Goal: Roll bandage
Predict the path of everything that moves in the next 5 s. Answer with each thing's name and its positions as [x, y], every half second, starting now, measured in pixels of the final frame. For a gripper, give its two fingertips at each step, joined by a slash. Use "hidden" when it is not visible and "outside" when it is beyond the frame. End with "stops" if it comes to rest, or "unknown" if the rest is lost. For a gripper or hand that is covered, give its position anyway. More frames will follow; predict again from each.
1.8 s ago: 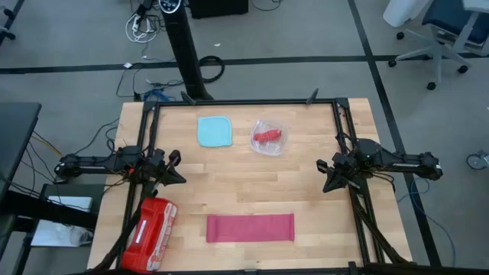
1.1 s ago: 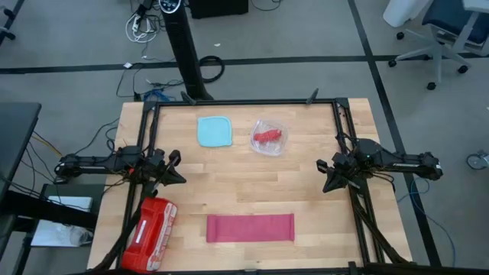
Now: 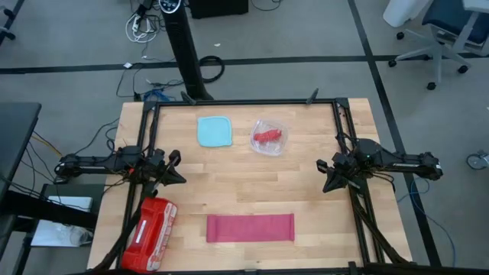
robot's left gripper: [185, 183]/[185, 183] [185, 183]/[185, 183] [185, 183]/[185, 183] [185, 183]/[185, 183] [185, 183]/[185, 183] [184, 182]/[184, 182] [181, 176]/[181, 176] [183, 168]/[183, 168] [176, 159]/[176, 159] [180, 160]/[180, 160] [180, 160]/[180, 160]

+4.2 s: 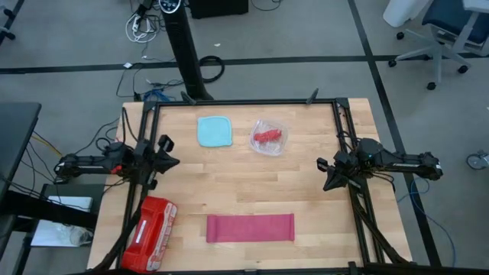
robot's left gripper: [179, 163]/[179, 163] [179, 160]/[179, 160] [180, 157]/[180, 157] [183, 157]/[183, 157] [184, 158]/[184, 158] [185, 159]/[185, 159] [192, 167]/[192, 167] [207, 168]/[207, 168] [221, 198]/[221, 198] [217, 218]/[217, 218] [211, 232]/[211, 232]
robot's right gripper: [324, 190]/[324, 189] [324, 190]/[324, 189] [324, 189]/[323, 188] [324, 185]/[324, 185] [315, 160]/[315, 160] [305, 165]/[304, 164] [300, 173]/[300, 173] [295, 176]/[295, 176] [291, 186]/[291, 185] [282, 188]/[282, 187] [279, 188]/[279, 188]

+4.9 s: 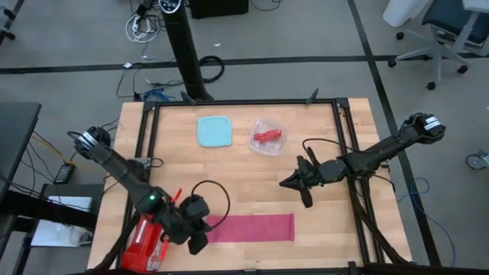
robot's left gripper: [212, 230]/[212, 230] [210, 234]/[210, 234] [205, 234]/[205, 234] [206, 232]/[206, 232] [210, 234]/[210, 234] [210, 233]/[210, 233] [212, 232]/[212, 232] [215, 229]/[215, 229] [224, 228]/[224, 228] [228, 228]/[228, 228] [214, 226]/[214, 226]
robot's right gripper: [279, 186]/[279, 185] [273, 199]/[273, 198] [275, 209]/[275, 209] [290, 221]/[289, 221] [295, 220]/[295, 220] [295, 219]/[294, 219] [293, 218]/[293, 218] stops

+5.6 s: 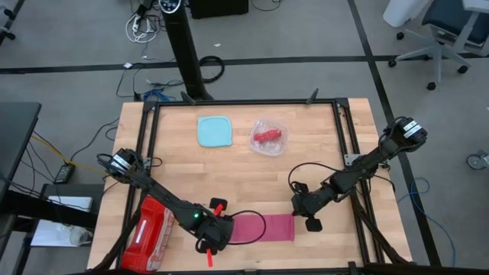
pink elastic bandage: [257, 228] [259, 228] [261, 228] [261, 228] [261, 230] [262, 232] [263, 232] [264, 233] stops
robot's left gripper: [223, 228]/[223, 228] [233, 230]/[233, 230] [239, 231]/[239, 231] [226, 228]/[226, 228] [226, 229]/[226, 229] [233, 231]/[233, 231] [232, 230]/[232, 230] [237, 237]/[237, 237] stops
robot's right gripper: [293, 216]/[293, 215] [293, 216]/[293, 215] [293, 216]/[293, 215] [292, 215]/[292, 215] [292, 215]/[292, 215] [292, 215]/[292, 215] [291, 214]/[291, 214] [289, 224]/[289, 223] [285, 230]/[285, 230] [291, 228]/[291, 227] [298, 233]/[298, 233]

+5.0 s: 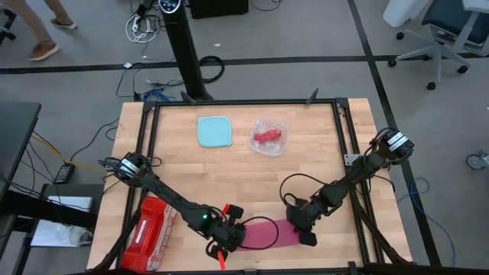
pink elastic bandage: [266, 235] [269, 236] [272, 237] [272, 234] [274, 233] [276, 231] stops
robot's left gripper: [239, 235]/[239, 235] [240, 232]/[240, 232] [240, 232]/[240, 232] [240, 232]/[240, 232] [240, 227]/[240, 227] [244, 226]/[244, 226] [242, 230]/[242, 230] [241, 231]/[241, 231] [246, 234]/[246, 234] [252, 237]/[252, 237] [251, 233]/[251, 233]
robot's right gripper: [298, 233]/[298, 233] [304, 238]/[304, 238] [307, 236]/[307, 236] [306, 230]/[306, 229] [309, 229]/[309, 229] [310, 227]/[310, 227] stops

